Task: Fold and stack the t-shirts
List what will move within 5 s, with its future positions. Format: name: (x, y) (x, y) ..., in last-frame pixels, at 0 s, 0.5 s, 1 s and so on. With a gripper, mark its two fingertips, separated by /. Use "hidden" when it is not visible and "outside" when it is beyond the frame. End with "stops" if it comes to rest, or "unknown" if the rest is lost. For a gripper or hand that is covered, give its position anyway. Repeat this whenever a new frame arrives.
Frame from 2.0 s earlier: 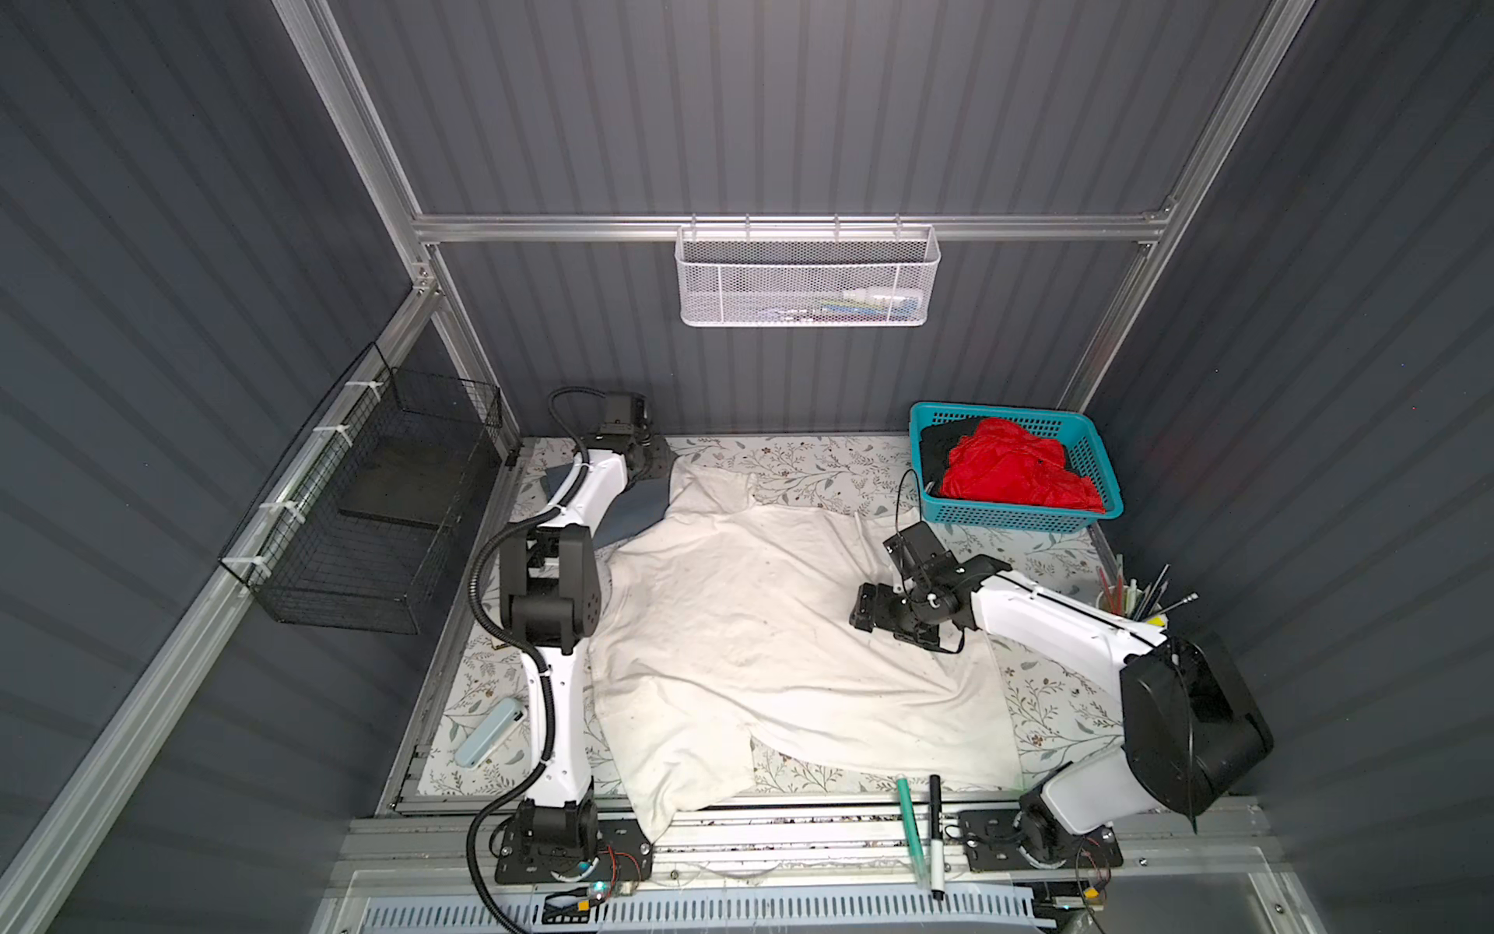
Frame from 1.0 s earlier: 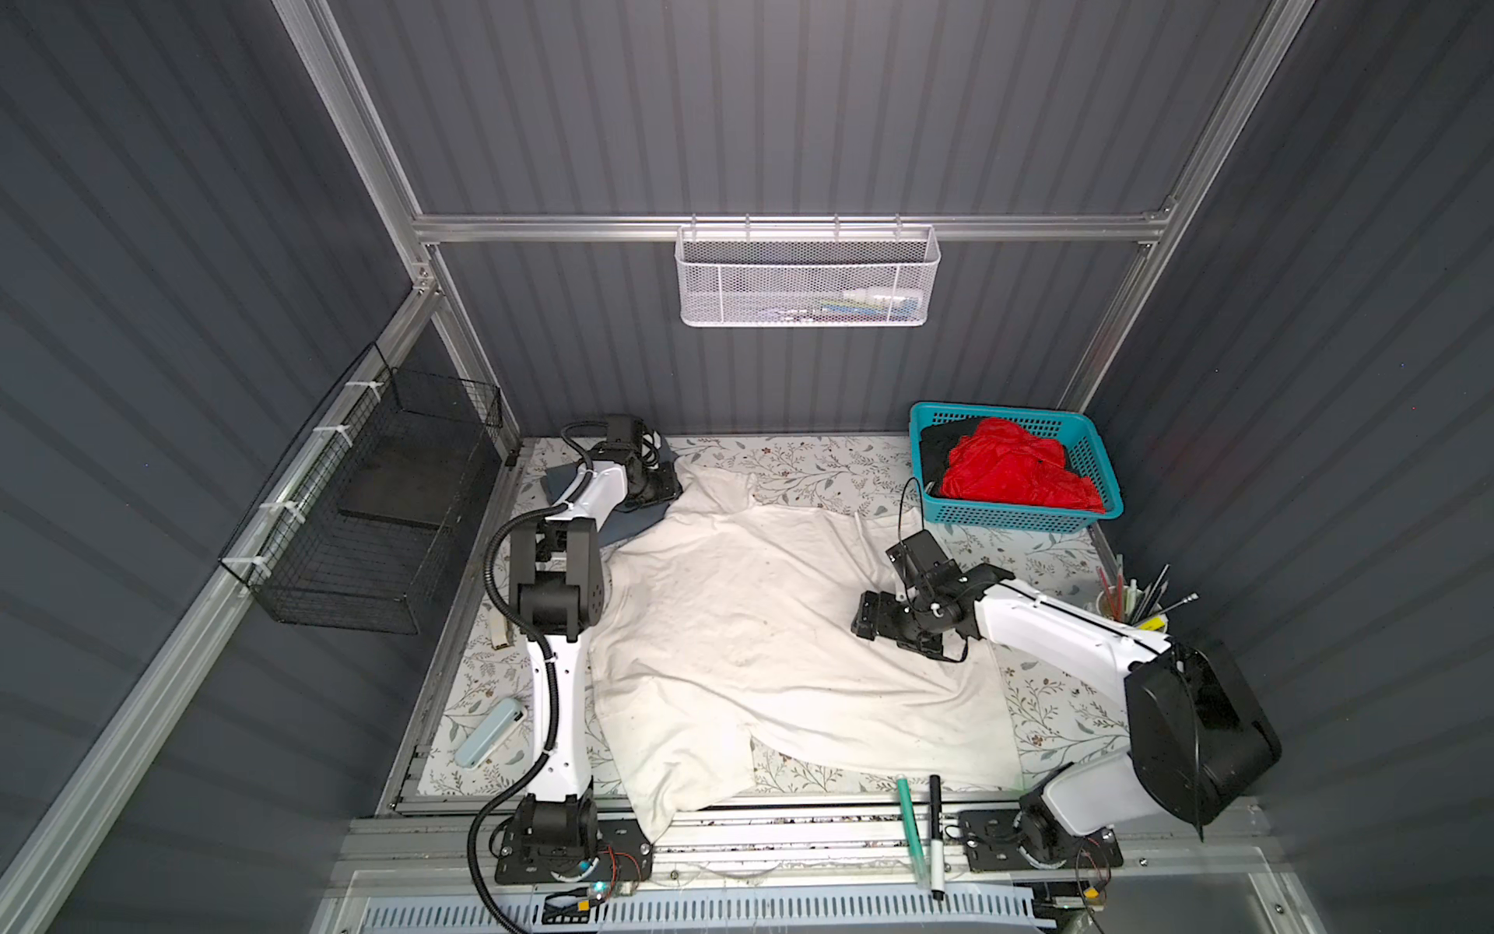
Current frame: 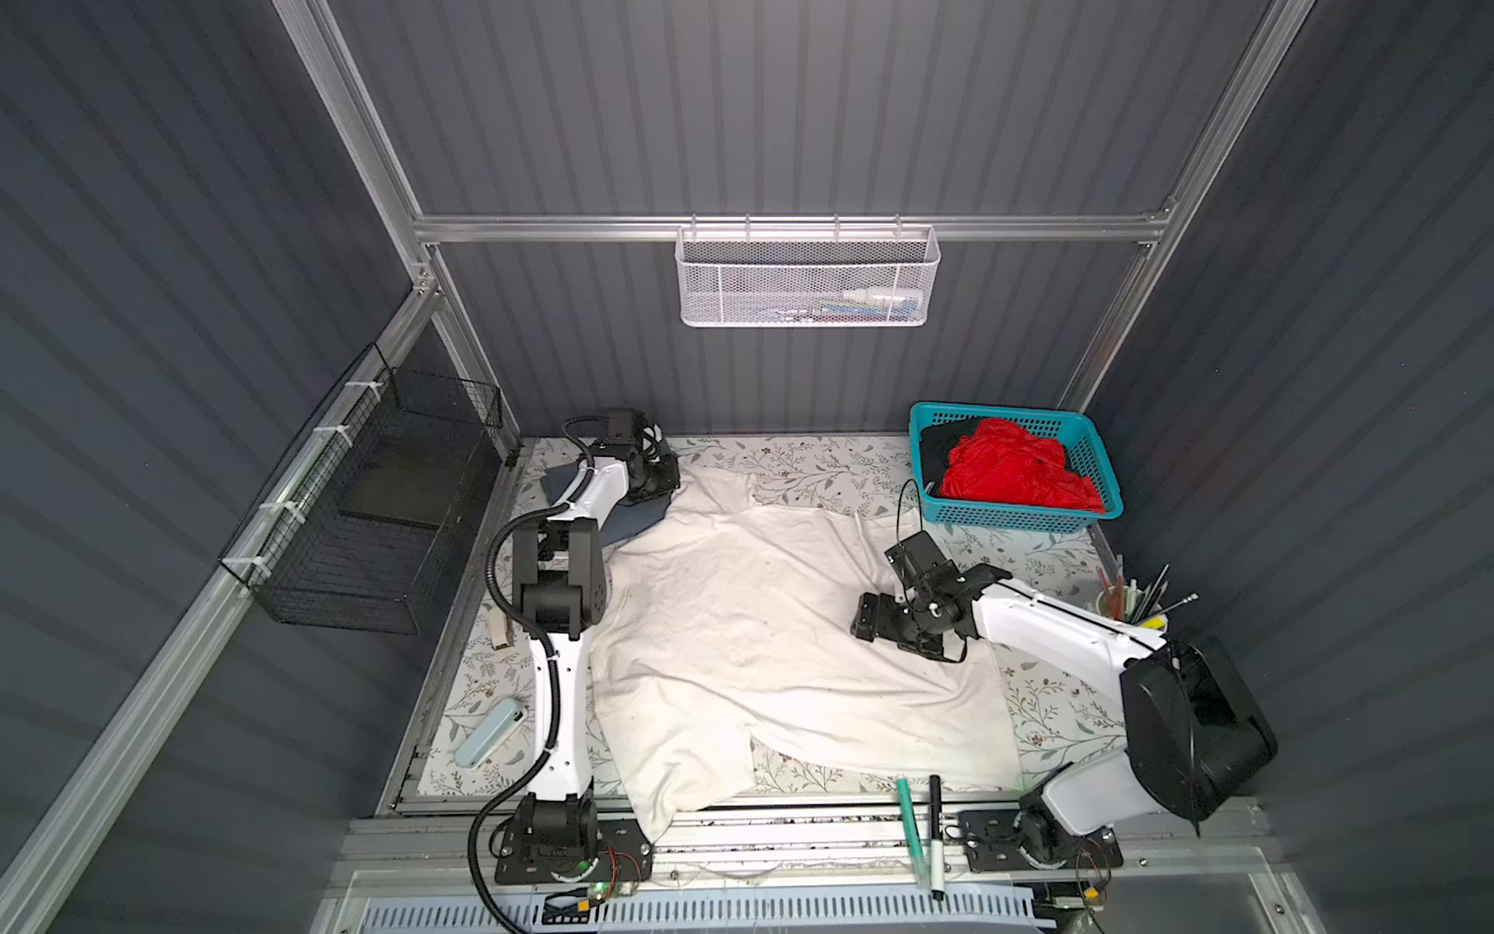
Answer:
left gripper: (670, 488)/(679, 481) (670, 469)/(679, 465) (679, 479)/(689, 477) (685, 490)/(695, 488) (683, 490)/(692, 488) (679, 494)/(688, 492) (661, 502)/(673, 498) (646, 502)/(661, 495) stops

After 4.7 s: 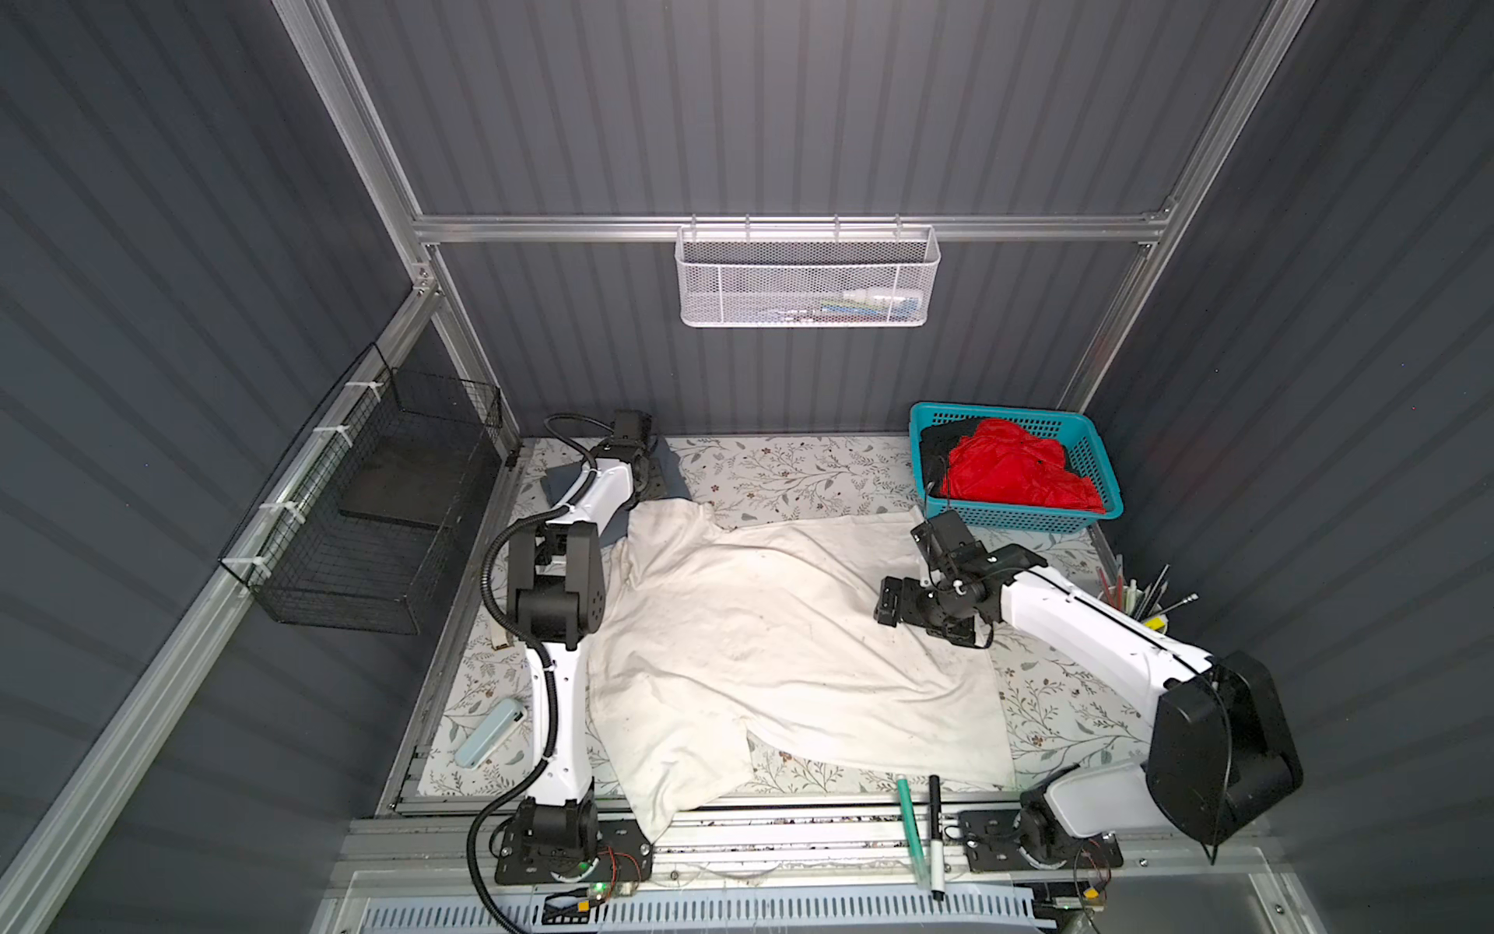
white t-shirt: (770, 654) (770, 654) (770, 654) (767, 649) (762, 652) (756, 654) (756, 655) (756, 656) (756, 655) (756, 654) (756, 619)
left gripper: (637, 502)/(654, 495) (637, 503)/(652, 496) (637, 504)/(649, 499) (625, 479)/(635, 476) (590, 488)/(599, 486) (581, 500)/(591, 495) (570, 515)/(579, 511) (558, 528)/(567, 523) (554, 532)/(563, 527) (553, 532)/(563, 528) (577, 451)/(586, 444)
right gripper: (878, 621)/(885, 586) (876, 621)/(885, 586) (879, 616)/(889, 582) (872, 625)/(880, 595) (839, 641)/(846, 609) (843, 530)/(850, 500) (845, 522)/(851, 496) (845, 511)/(850, 488) (851, 513)/(855, 495) (857, 514)/(861, 504) (888, 481)/(891, 471)

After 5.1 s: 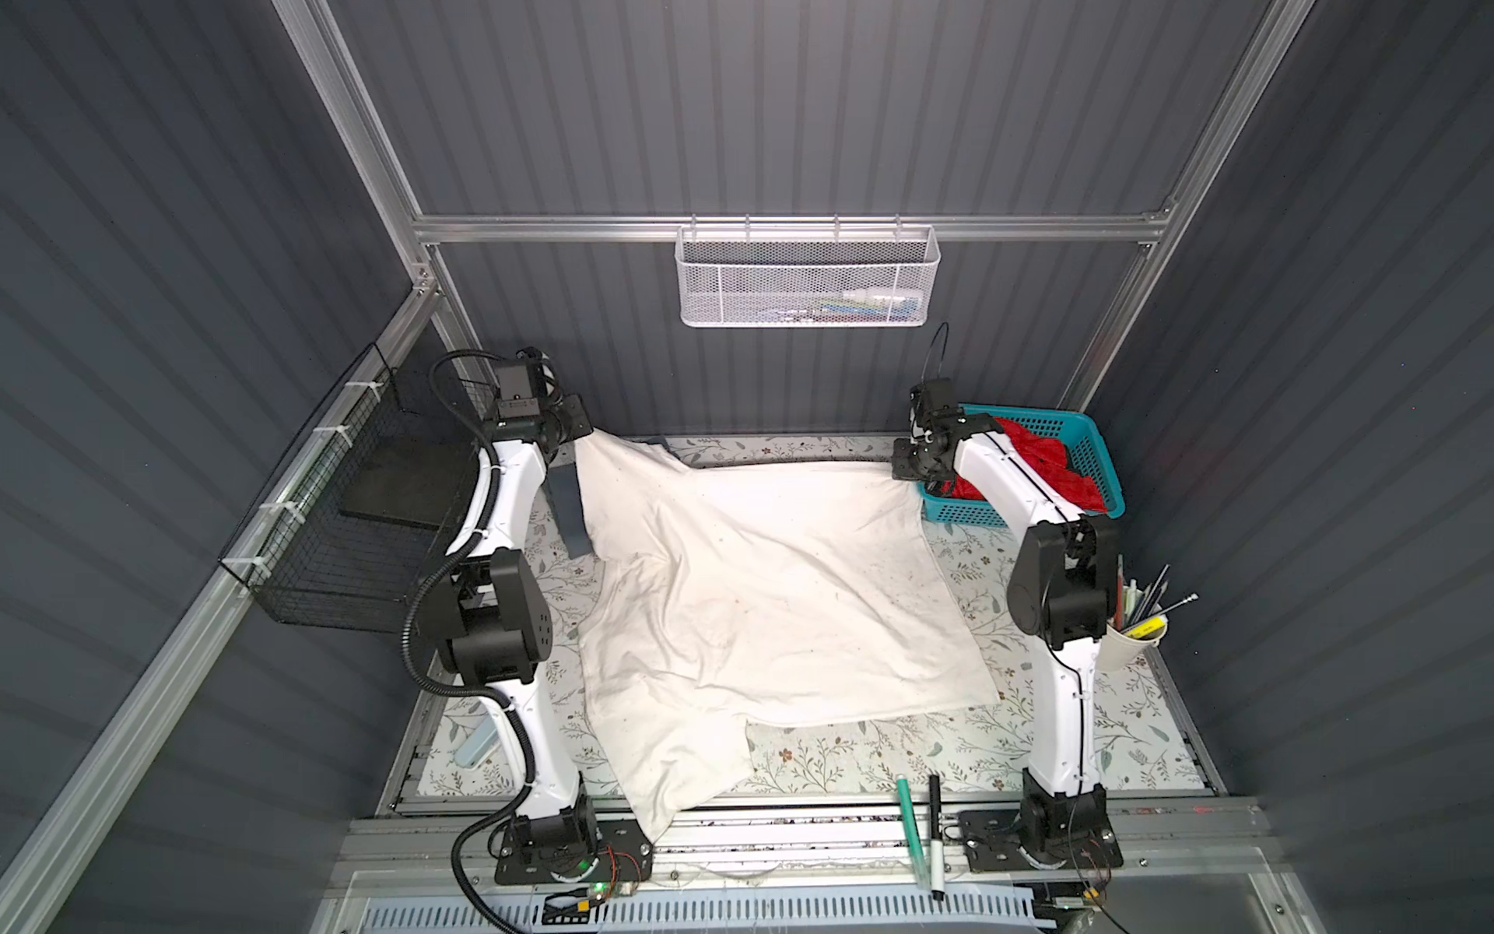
white t-shirt: (756, 612) (760, 607) (763, 613) (767, 627) (770, 639) (770, 640) stops
left gripper: (581, 434)/(591, 427) (601, 426)/(609, 419) (607, 459)/(615, 452) (605, 521)/(613, 514) (602, 575)/(612, 568) (602, 581)/(612, 574) (594, 575)/(603, 568) (600, 607)/(609, 600) (596, 631)/(607, 624) (641, 617)/(652, 606) (673, 610)/(685, 595)
right gripper: (894, 474)/(896, 465) (904, 462)/(906, 453) (910, 468)/(913, 459) (914, 486)/(917, 476) (916, 503)/(920, 494) (913, 498)/(918, 488) (913, 502)/(917, 492) (911, 532)/(915, 523) (915, 554)/(919, 541) (895, 593)/(903, 567) (886, 616)/(896, 583)

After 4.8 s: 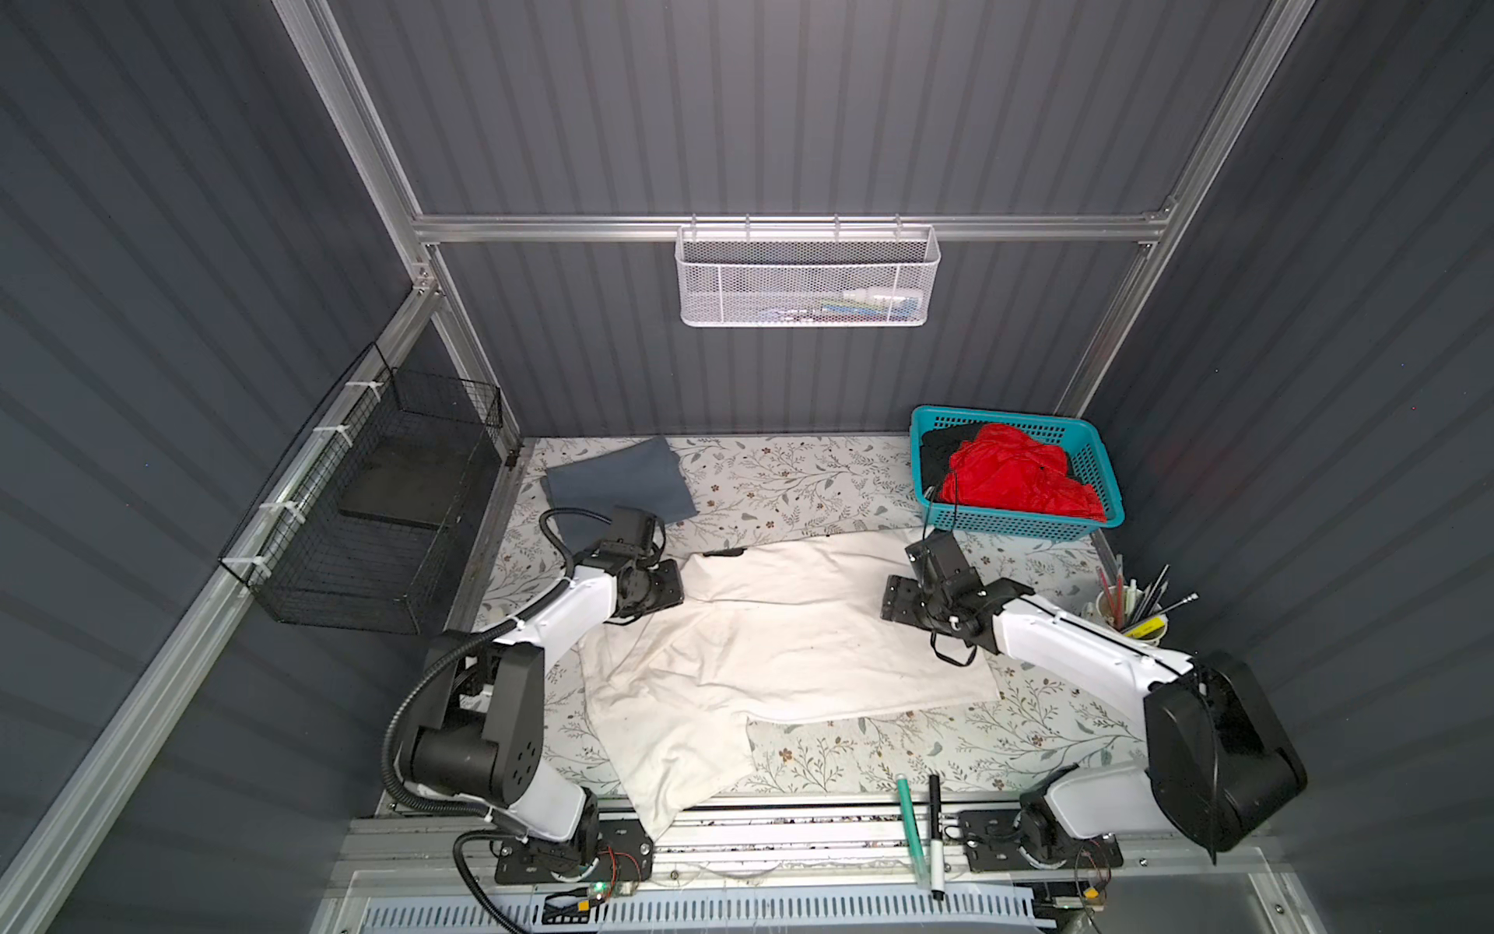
left gripper: (670, 607)/(682, 593) (677, 613)/(689, 599) (684, 620)/(697, 604) (691, 626)/(705, 609) (659, 605)/(673, 591) (641, 624)/(654, 610) (624, 604)/(637, 590) (615, 571)/(631, 558) (617, 572)/(633, 560) (614, 582)/(630, 568) (614, 584)/(630, 570)
right gripper: (882, 616)/(892, 584) (891, 615)/(903, 583) (899, 613)/(914, 582) (908, 612)/(924, 581) (900, 613)/(916, 582) (888, 653)/(903, 622) (904, 640)/(919, 609) (921, 583)/(932, 554) (925, 575)/(934, 550) stops

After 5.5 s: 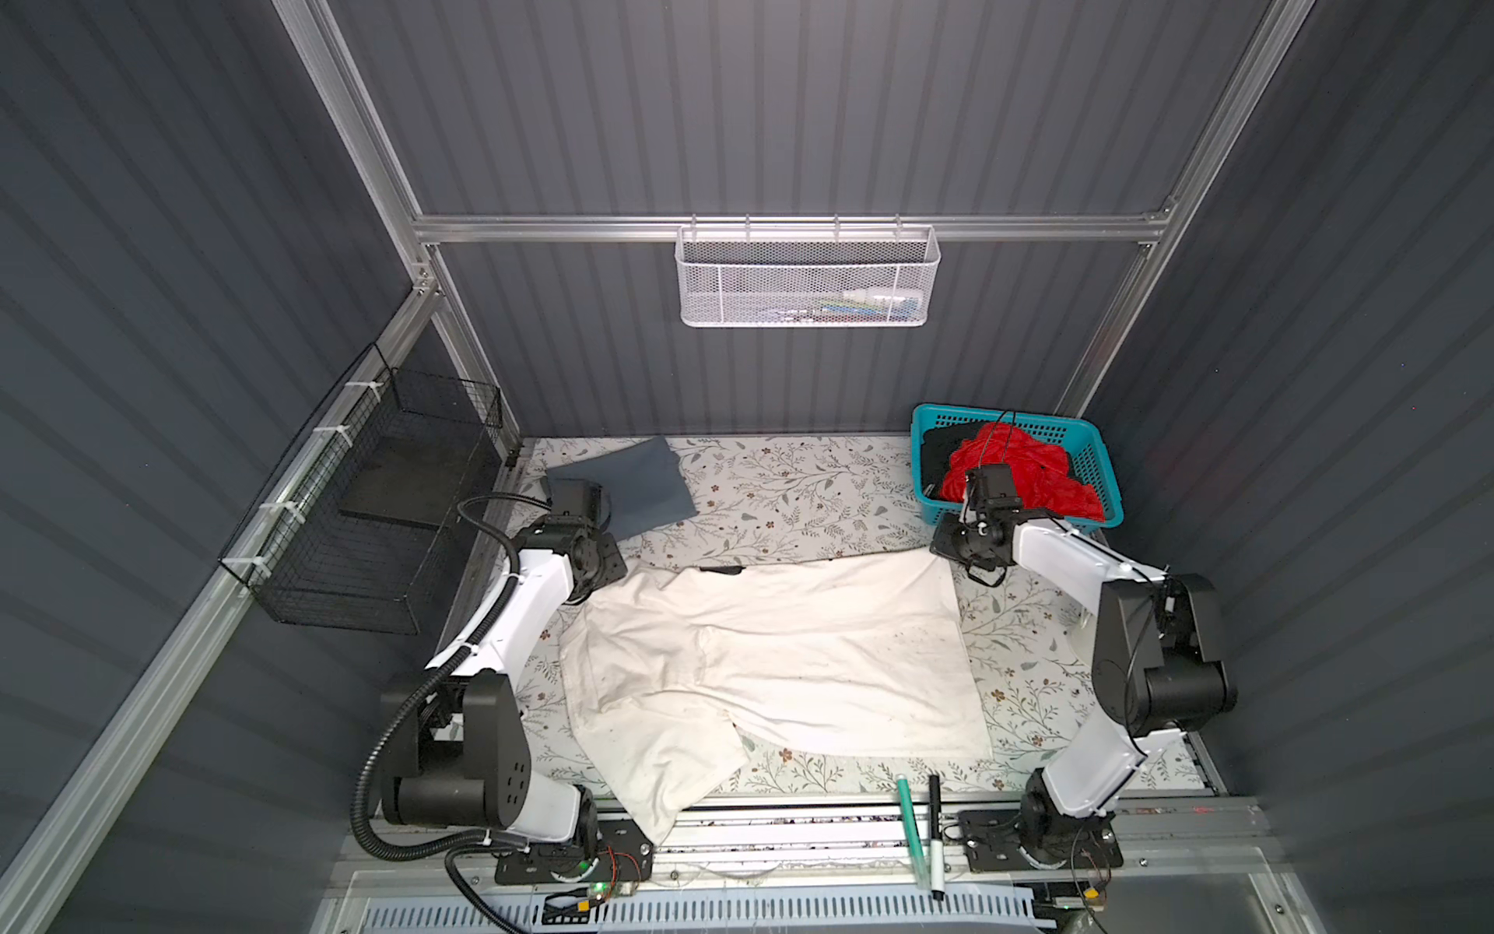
white t-shirt: (759, 668) (771, 660) (775, 658) (775, 658) (776, 654) (778, 641) stops
left gripper: (609, 584)/(626, 570) (618, 569)/(632, 557) (628, 546)/(645, 537) (632, 546)/(646, 537) (628, 537)/(637, 531) (614, 520)/(623, 515) (627, 550)/(640, 542) (642, 668)/(663, 655) (636, 772)/(658, 762) (637, 789)/(653, 783) (638, 774)/(652, 768)
right gripper: (931, 551)/(936, 542) (941, 549)/(946, 539) (946, 549)/(950, 539) (948, 549)/(952, 539) (949, 548)/(954, 539) (955, 545)/(960, 535) (952, 566)/(958, 547) (948, 644)/(962, 630) (958, 708)/(980, 722) stops

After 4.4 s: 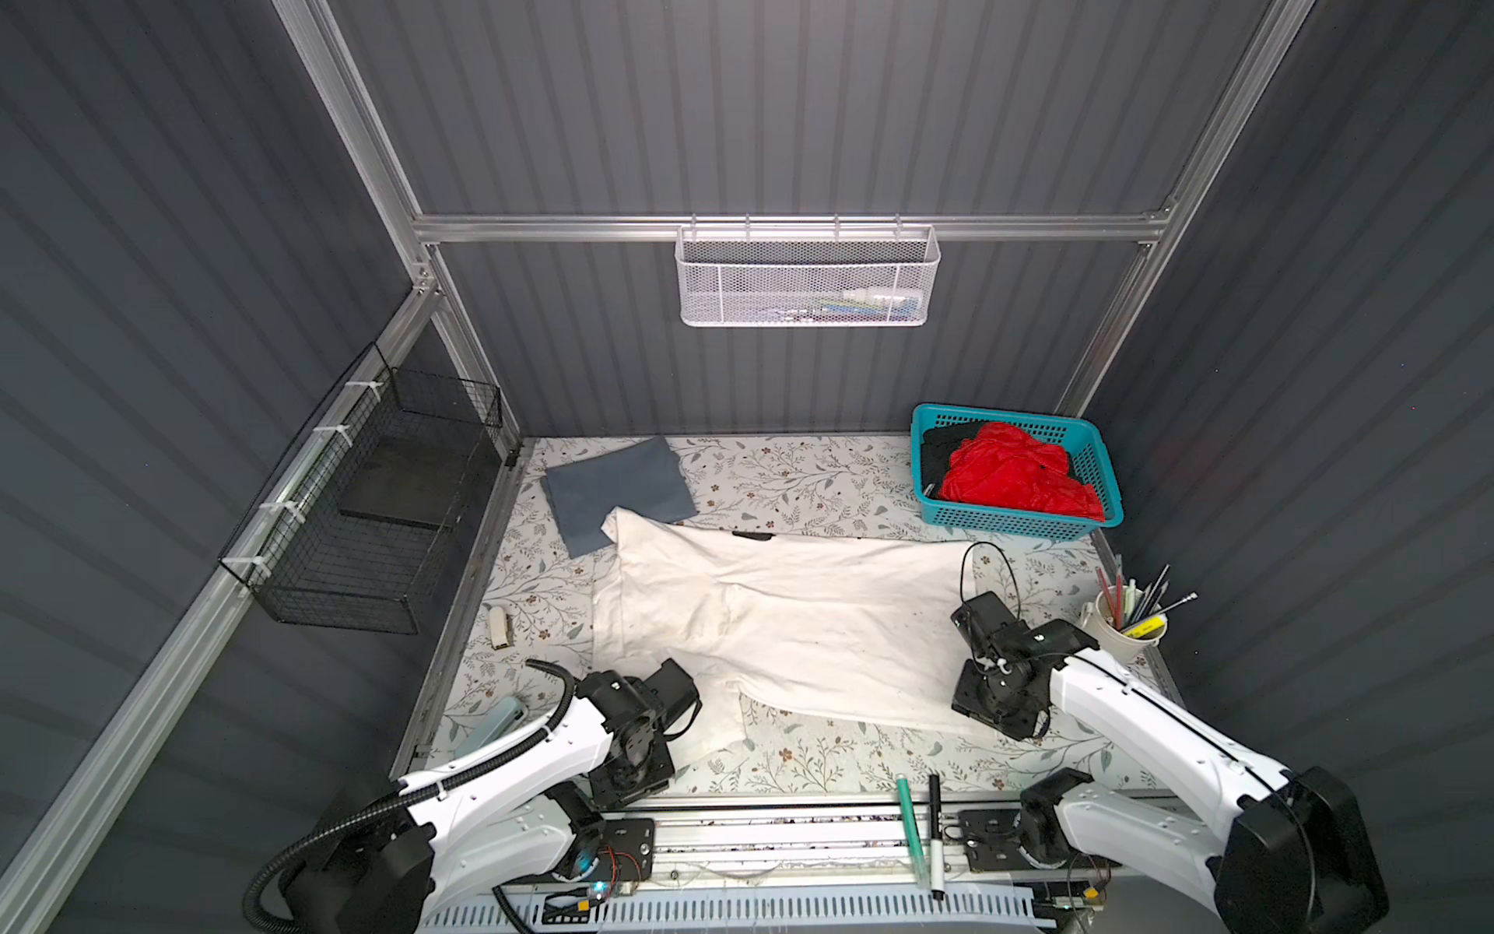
left gripper: (637, 792)/(654, 785) (638, 776)/(653, 770) (639, 760)/(651, 755) (633, 734)/(645, 729) (633, 721)/(645, 716) (624, 695)/(636, 690) (618, 679)/(629, 675) (614, 670)/(626, 665) (615, 670)/(627, 665) (618, 670)/(629, 665) (616, 687)/(631, 679)
right gripper: (955, 710)/(978, 724) (955, 711)/(978, 726) (955, 712)/(978, 728) (961, 718)/(985, 735) (955, 713)/(980, 732) (946, 709)/(972, 728) (948, 718)/(972, 736) (940, 725)/(963, 741) (935, 729)/(959, 745) (931, 729)/(954, 746) (955, 725)/(977, 745)

